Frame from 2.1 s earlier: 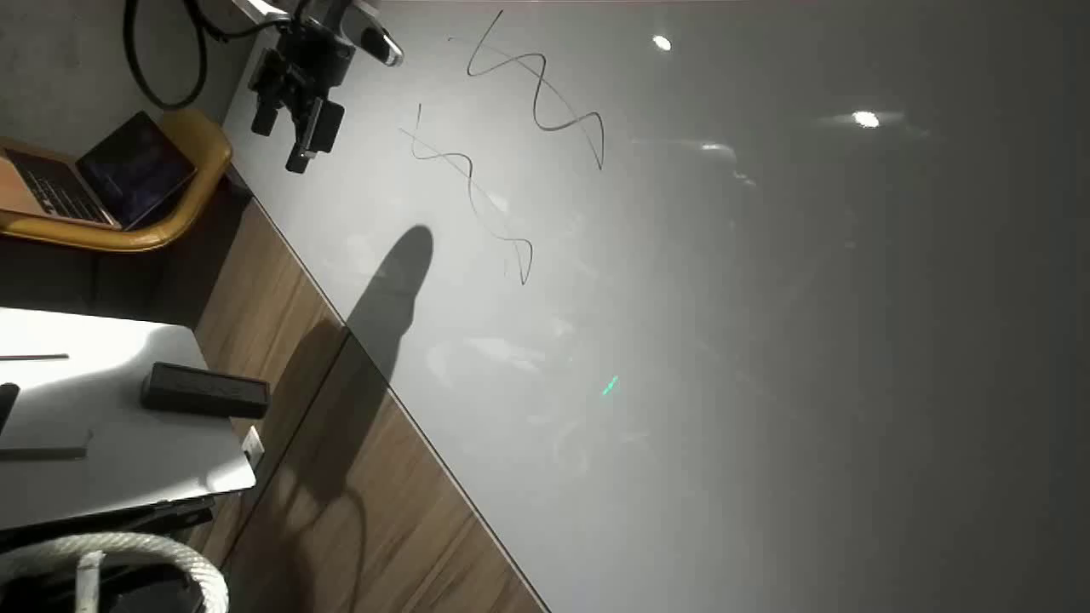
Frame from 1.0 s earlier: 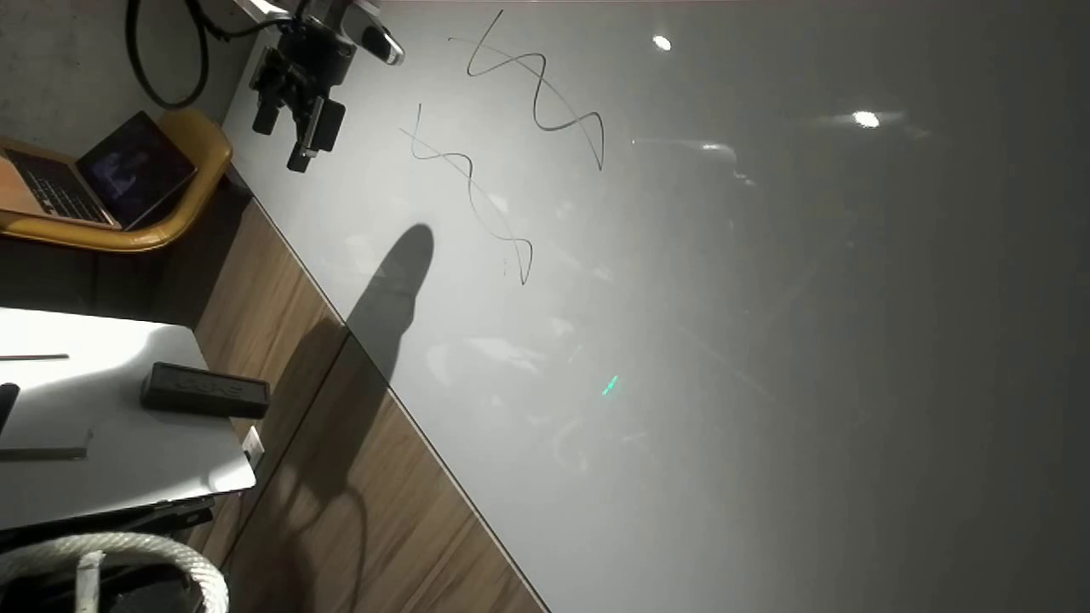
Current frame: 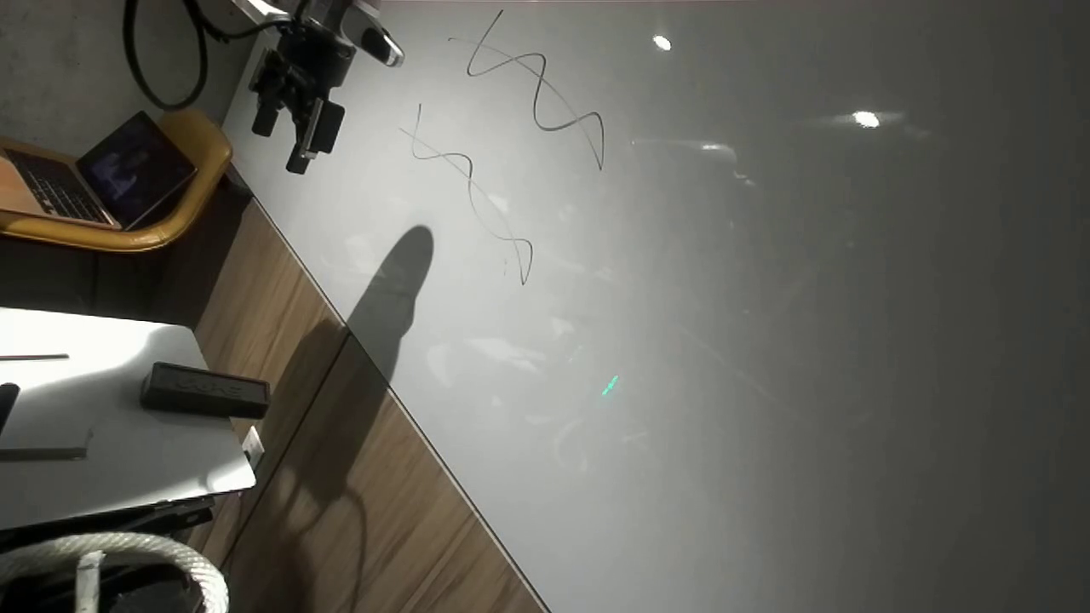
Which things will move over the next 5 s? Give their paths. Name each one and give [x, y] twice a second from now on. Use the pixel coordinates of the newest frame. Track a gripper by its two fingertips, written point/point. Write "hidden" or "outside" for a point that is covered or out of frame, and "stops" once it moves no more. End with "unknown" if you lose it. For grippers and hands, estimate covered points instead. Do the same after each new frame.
gripper: [294, 172]/[261, 138] [284, 205]/[259, 175] [246, 240]/[233, 212] [233, 267]/[226, 236] [240, 297]/[237, 264] [228, 335]/[227, 299] [215, 350]/[213, 312] [202, 353]/[200, 315] [193, 355]/[190, 316] [198, 365]/[195, 325] [200, 376]/[197, 335]

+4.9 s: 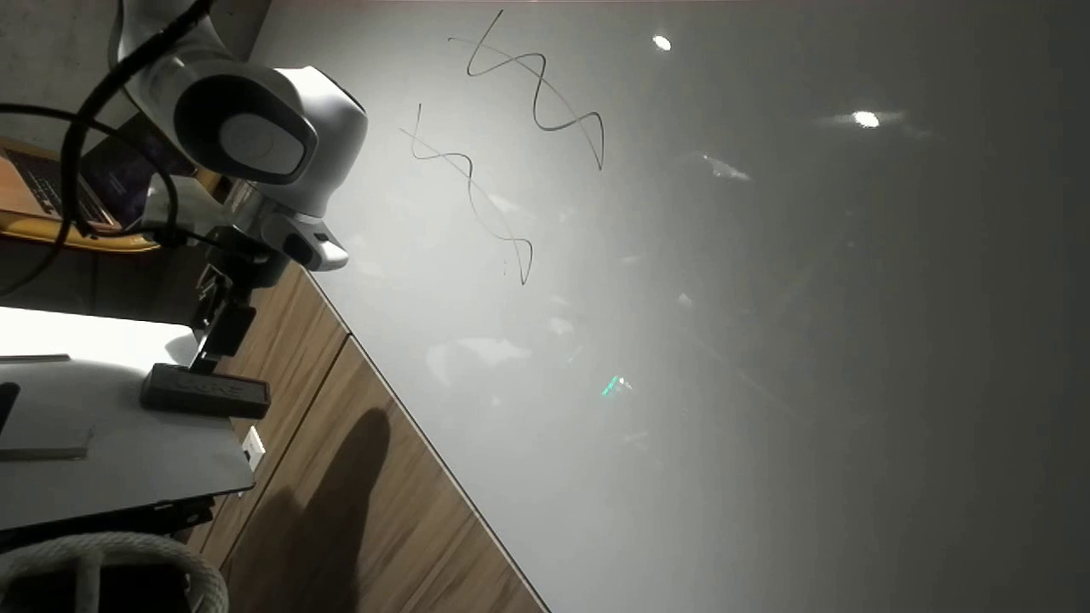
black whiteboard eraser: [204, 392] [204, 392] [204, 392] [205, 392] [206, 394] [207, 395] [220, 384] [253, 342] [297, 276] [325, 208] [336, 139]
gripper: [199, 373]/[197, 332] [202, 388]/[198, 345] [210, 400]/[203, 357] [210, 406]/[201, 363] [210, 408]/[201, 368] [206, 407]/[201, 382] [216, 399]/[209, 375] [253, 355]/[239, 335] [295, 287]/[277, 271] [348, 207]/[326, 196] [375, 134]/[352, 125]

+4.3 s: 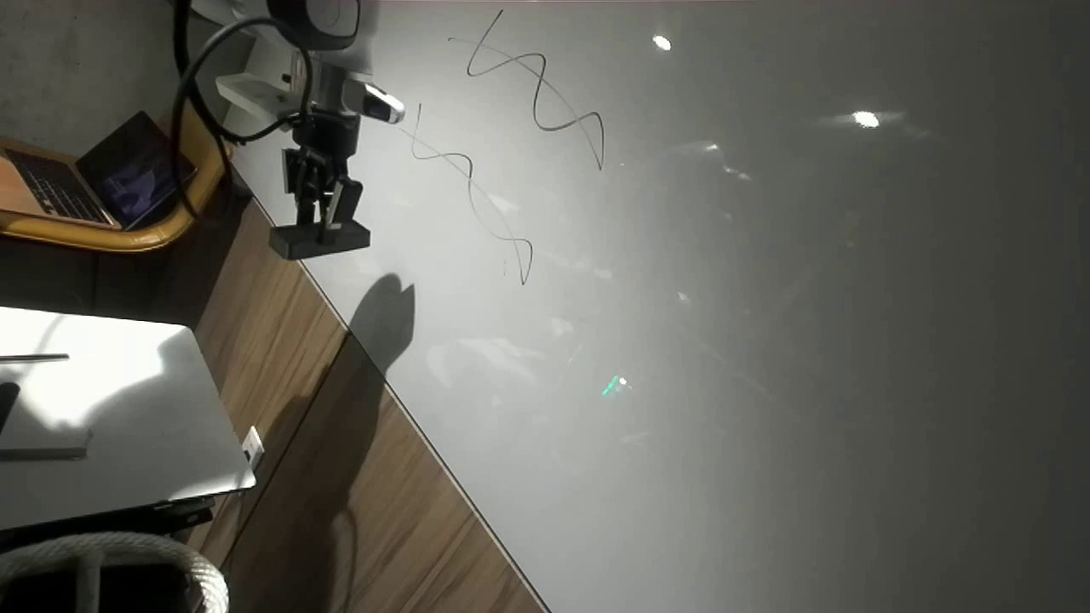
black whiteboard eraser: [320, 240] [331, 171] [342, 102] [356, 35] [403, 5] [424, 27] [438, 65] [438, 66] [456, 64] [493, 76] [553, 107]
gripper: [327, 243]/[307, 229] [364, 170]/[341, 161] [369, 92]/[345, 84] [368, 33]/[342, 28] outside [437, 28]/[410, 31] [448, 65]/[424, 67] [449, 65]/[425, 68] [464, 63]/[440, 64] [503, 71]/[479, 72] [554, 99]/[528, 100]

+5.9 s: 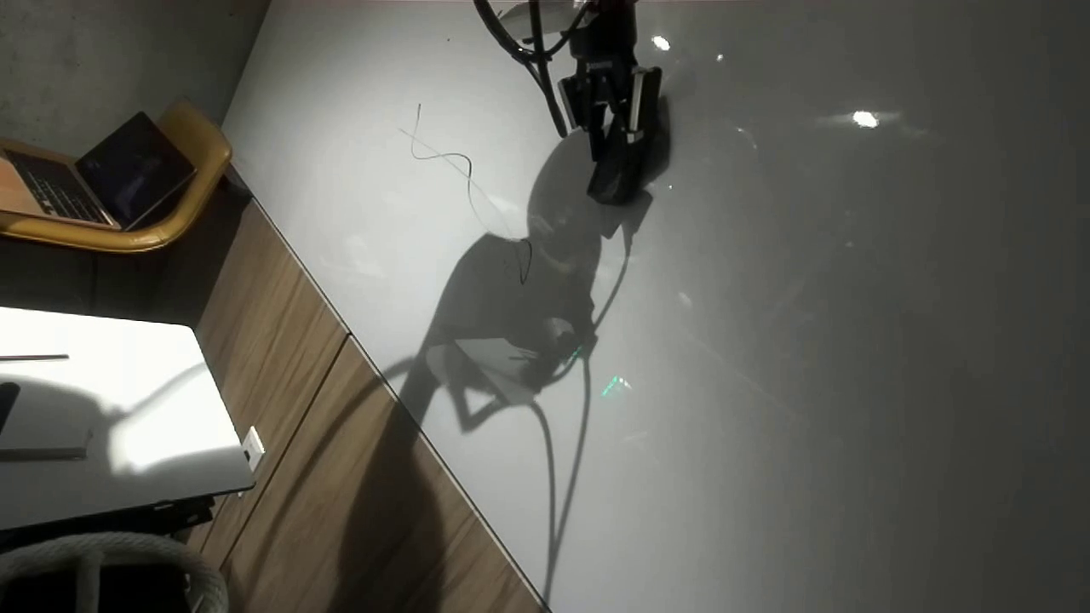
black whiteboard eraser: [623, 162] [540, 102] [481, 57] [468, 43] [478, 39] [479, 43] [474, 52] [460, 68] [436, 92] [418, 120] [415, 148]
gripper: [629, 162]/[601, 160] [549, 107]/[524, 105] [480, 44]/[456, 43] [473, 45]/[448, 45] [475, 44]/[450, 47] [551, 9]/[522, 16] [526, 27]/[499, 35] [456, 65]/[432, 71] [442, 84]/[418, 89] [428, 117]/[405, 121] [423, 146]/[400, 150]

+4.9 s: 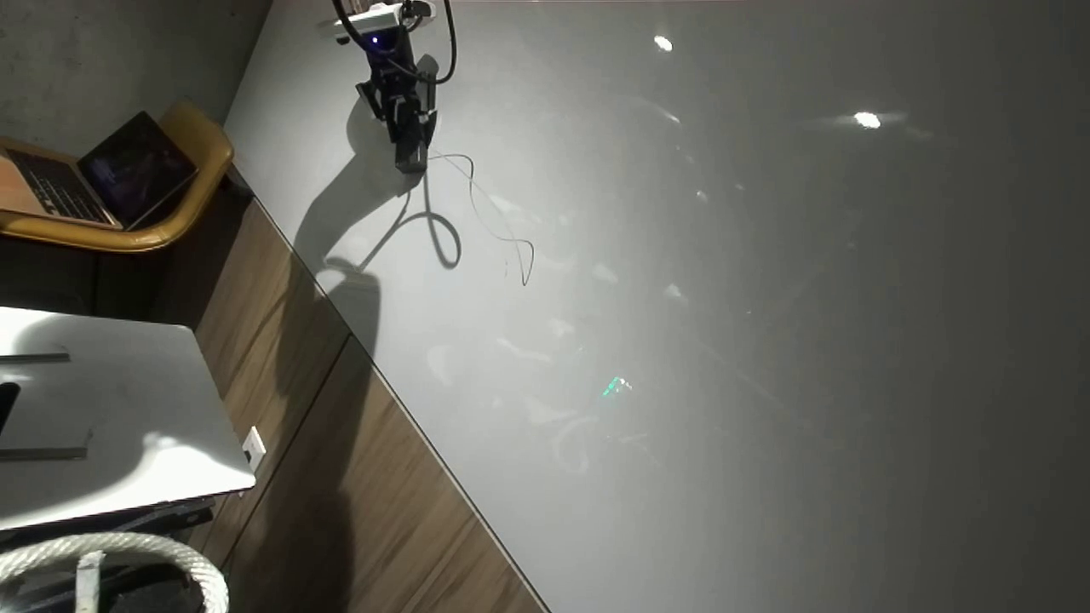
black whiteboard eraser: [410, 143] [427, 163] [469, 190] [523, 228] [541, 258] [534, 264] [501, 231] [456, 193] [411, 160] [378, 138] [377, 142]
gripper: [423, 140]/[399, 144] [435, 160]/[410, 164] [480, 183]/[454, 187] [538, 222]/[511, 225] [555, 257]/[526, 258] [548, 263]/[521, 263] [516, 237]/[491, 237] [455, 169]/[432, 170] [406, 148]/[383, 148] [387, 139]/[364, 138] [386, 143]/[364, 142]

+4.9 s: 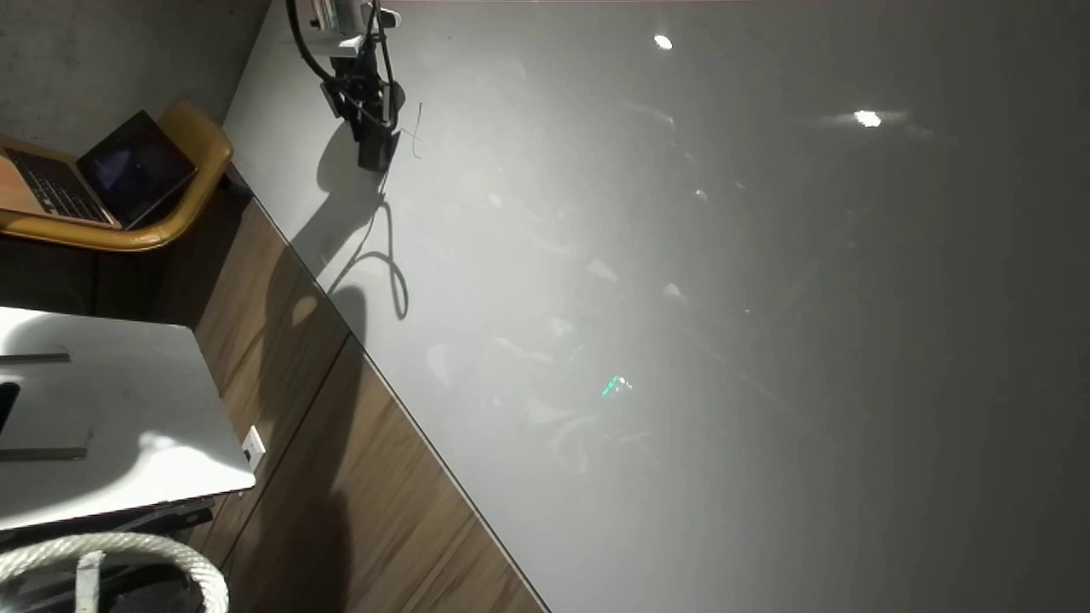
black whiteboard eraser: [375, 143] [394, 137] [428, 132] [460, 129] [430, 145] [401, 146] [391, 143] [409, 143] [429, 148] [428, 176] [376, 218]
gripper: [385, 143]/[362, 142] [405, 135]/[382, 135] [433, 125]/[410, 126] [475, 125]/[450, 126] [448, 145]/[423, 145] [406, 148]/[382, 148] [396, 138]/[373, 138] [410, 133]/[386, 134] [446, 144]/[421, 146] [447, 172]/[422, 173] [382, 220]/[356, 216]

